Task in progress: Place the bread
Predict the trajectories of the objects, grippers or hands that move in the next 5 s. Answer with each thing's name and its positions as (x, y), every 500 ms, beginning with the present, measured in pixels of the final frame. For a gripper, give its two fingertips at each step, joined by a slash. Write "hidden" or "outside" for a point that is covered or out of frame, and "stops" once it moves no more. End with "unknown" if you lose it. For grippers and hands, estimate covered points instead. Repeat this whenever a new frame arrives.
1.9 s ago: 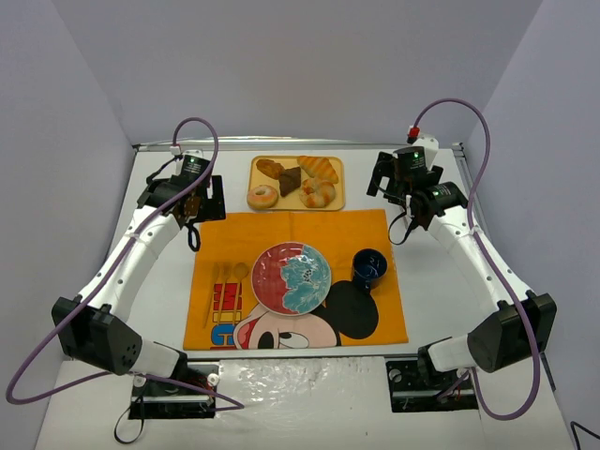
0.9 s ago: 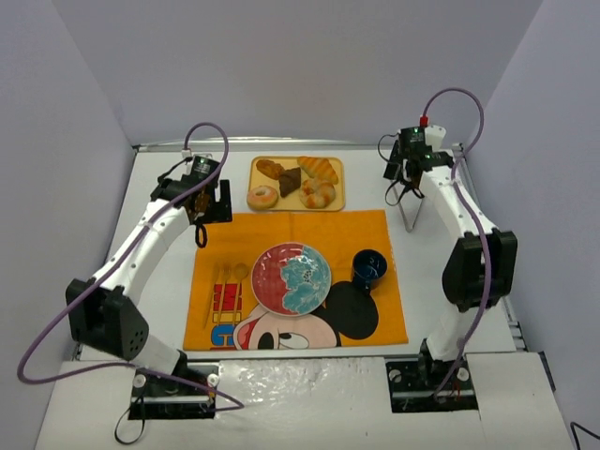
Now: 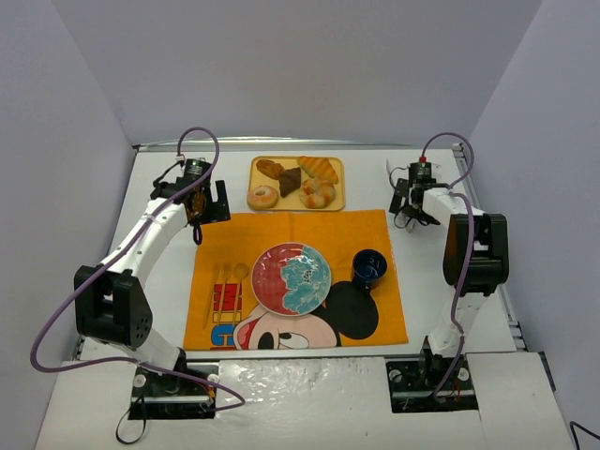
metal tongs: (412, 194) (411, 194) (410, 194) (411, 192) (415, 192) (415, 192) (412, 191) (397, 193) (392, 195) (394, 192) (396, 186)
right gripper: (394, 211)/(431, 222) (387, 207)/(426, 213) (385, 206)/(425, 210) (388, 198)/(430, 202) (393, 194)/(434, 200) (394, 195)/(432, 200) (394, 196)/(424, 201) (381, 201)/(407, 204) (383, 204)/(402, 207) (386, 201)/(405, 205) (387, 194)/(407, 198)

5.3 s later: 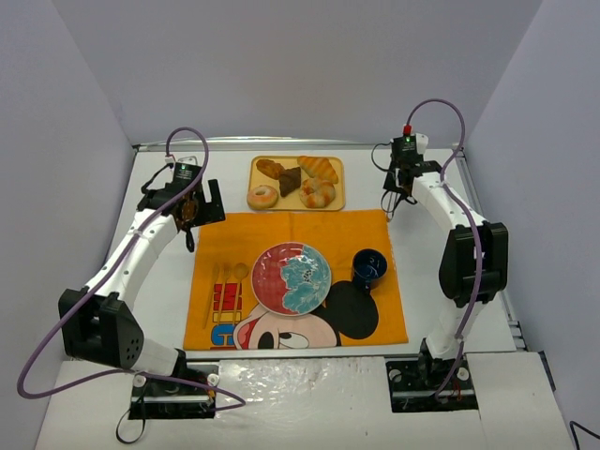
round twisted bread roll: (317, 192) (317, 192) (317, 192) (317, 192) (317, 192) (317, 192) (317, 192) (316, 192) (315, 192) (315, 180) (314, 179)
metal tongs: (397, 181) (400, 169) (390, 167) (368, 179) (345, 190) (335, 197) (331, 198) (327, 197) (325, 201) (330, 191) (333, 192)
left gripper: (172, 181)/(213, 179) (171, 185)/(212, 183) (171, 186)/(211, 184) (168, 189)/(209, 187) (166, 192)/(206, 190) (165, 194)/(205, 192) stops
right gripper: (387, 188)/(409, 192) (382, 183)/(414, 189) (371, 181)/(406, 188) (354, 191)/(386, 195) (337, 201)/(367, 202) (327, 210)/(357, 209) (321, 211)/(354, 211) (318, 208)/(349, 208) (320, 209)/(344, 209) (325, 200)/(350, 200) (330, 202)/(354, 201)

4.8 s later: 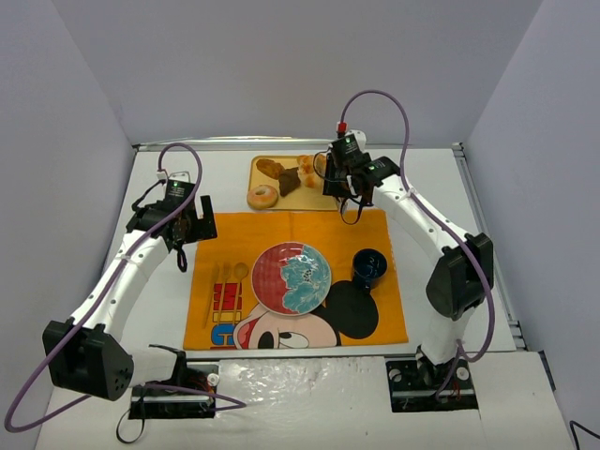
round twisted bread roll: (315, 171) (311, 195) (289, 248) (283, 268) stops
metal tongs: (333, 184) (333, 208) (318, 260) (312, 279) (310, 278) (309, 267) (334, 212) (378, 176) (401, 180) (411, 196) (422, 197)
right gripper: (328, 194)/(353, 194) (333, 217)/(356, 215) (317, 267)/(337, 260) (312, 288)/(330, 277) (309, 288)/(332, 275) (308, 277)/(332, 264) (325, 223)/(353, 224) (363, 186)/(390, 198) (383, 188)/(408, 202) (392, 200)/(417, 214) (401, 197)/(430, 215)

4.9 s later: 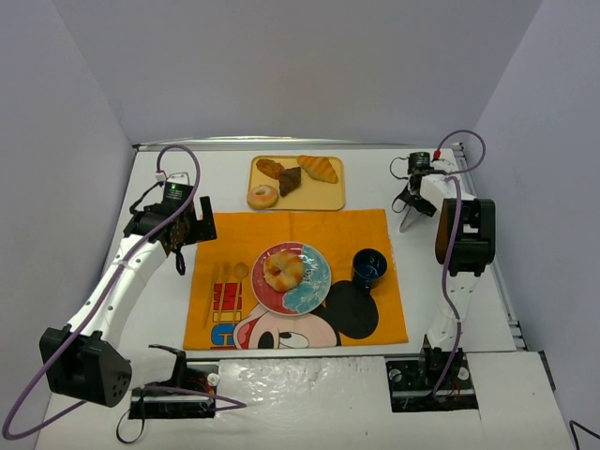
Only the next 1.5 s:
right gripper: (402, 198)/(429, 215) (400, 196)/(433, 215) (393, 185)/(432, 206) (369, 182)/(412, 201)

